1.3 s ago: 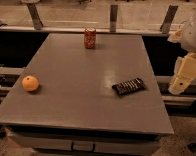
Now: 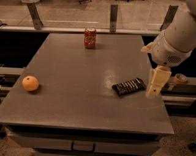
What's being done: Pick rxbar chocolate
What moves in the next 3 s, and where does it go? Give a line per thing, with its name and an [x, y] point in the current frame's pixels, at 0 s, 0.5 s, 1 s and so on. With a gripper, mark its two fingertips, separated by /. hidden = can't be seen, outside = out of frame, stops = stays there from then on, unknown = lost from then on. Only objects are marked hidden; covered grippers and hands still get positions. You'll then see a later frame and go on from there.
black chocolate rxbar: [130, 87] [130, 87] [130, 87] [130, 87] [129, 87] [128, 80] [127, 67]
robot gripper: [150, 97]/[142, 50] [140, 98]/[133, 60] [131, 99]/[125, 70] [124, 99]/[119, 79] [121, 94]/[118, 82] [121, 86]/[118, 74] [119, 72]/[116, 59]

